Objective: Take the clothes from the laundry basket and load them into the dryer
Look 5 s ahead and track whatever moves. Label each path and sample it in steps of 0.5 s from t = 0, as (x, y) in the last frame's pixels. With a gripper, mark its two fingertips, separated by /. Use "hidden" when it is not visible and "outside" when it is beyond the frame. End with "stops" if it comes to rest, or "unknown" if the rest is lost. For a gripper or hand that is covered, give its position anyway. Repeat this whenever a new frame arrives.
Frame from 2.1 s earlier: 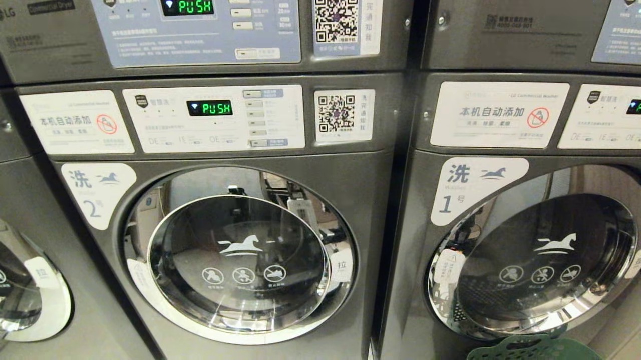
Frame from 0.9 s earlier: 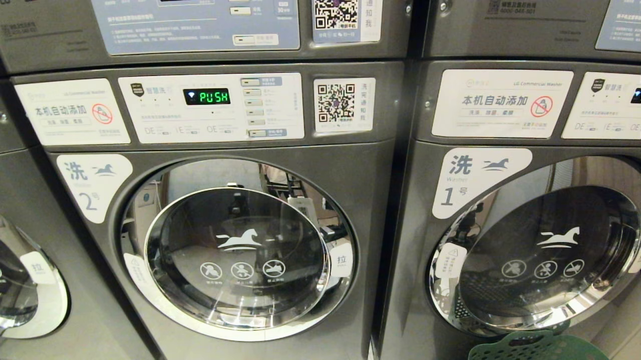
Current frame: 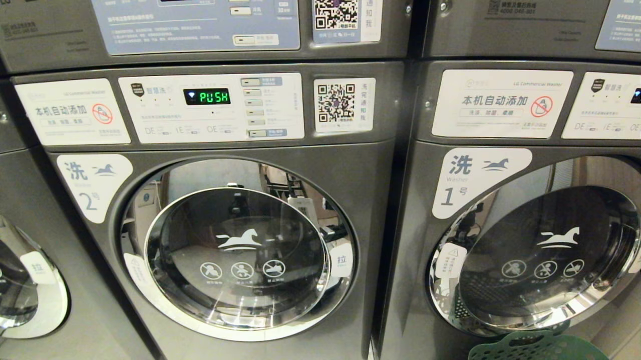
green perforated laundry basket: (536, 351) (536, 351) (539, 350) (544, 348) (550, 346) (551, 345) (550, 342) (547, 338) (545, 334) (542, 330) (542, 329)
grey garment: hidden hidden hidden hidden hidden (522, 358) (522, 354) (521, 350) (519, 345) stops

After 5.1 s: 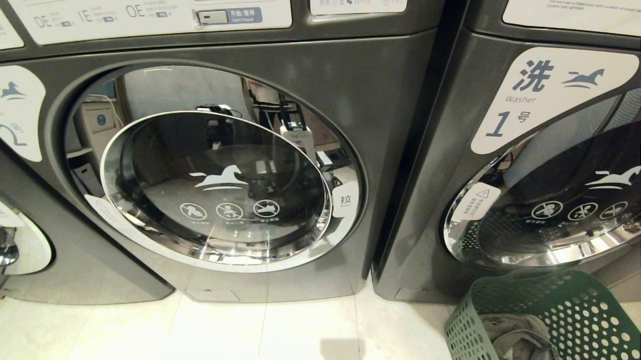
right gripper: outside outside (604, 347)/(613, 325) (586, 357)/(593, 335) (571, 359)/(579, 335) (552, 359)/(565, 338) (532, 358)/(551, 341) (515, 358)/(540, 334) (500, 354)/(531, 325) (494, 348)/(523, 323) (494, 345)/(521, 324)

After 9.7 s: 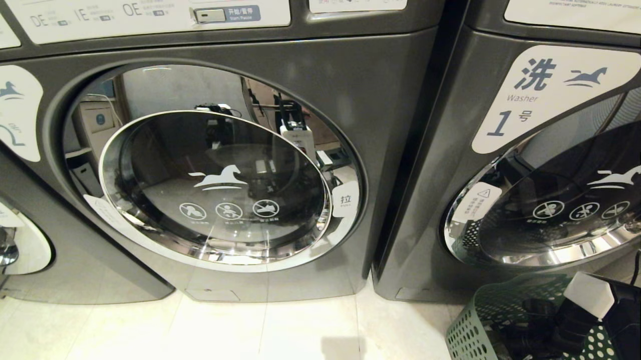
right gripper: (500, 335)/(524, 315) (502, 340)/(525, 321) (504, 345)/(527, 326) (506, 346)/(529, 327) (506, 346)/(529, 327) (505, 346)/(528, 327) (505, 346)/(528, 327) (507, 346)/(526, 331) (506, 341)/(518, 331) (502, 335)/(511, 327) (499, 329)/(509, 321)

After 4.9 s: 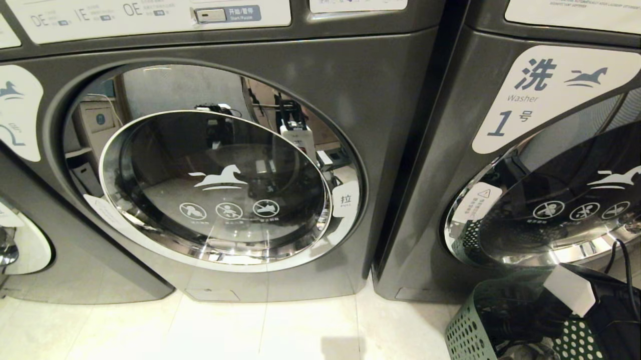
right gripper: (500, 328)/(508, 321) (497, 331)/(512, 321) (496, 343)/(521, 324) (494, 341)/(518, 321) (491, 333)/(514, 316) (494, 337)/(511, 323) (498, 339)/(512, 327) (502, 340)/(513, 330) (505, 343)/(514, 334) stops

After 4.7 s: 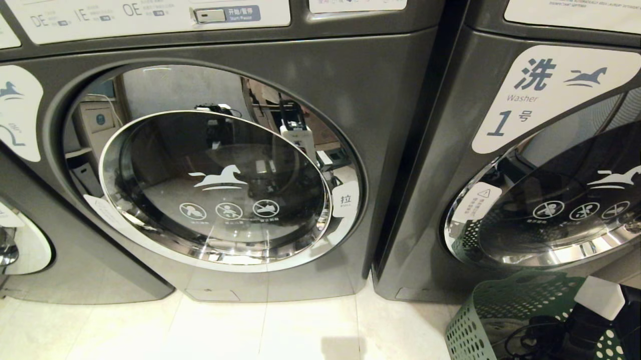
right gripper: (508, 345)/(517, 337) (509, 345)/(518, 337) (509, 345)/(518, 337) (511, 345)/(520, 337) (513, 346)/(522, 337) (514, 347)/(524, 337) (523, 338)/(531, 329) (526, 330)/(533, 323) (524, 324)/(531, 316) stops

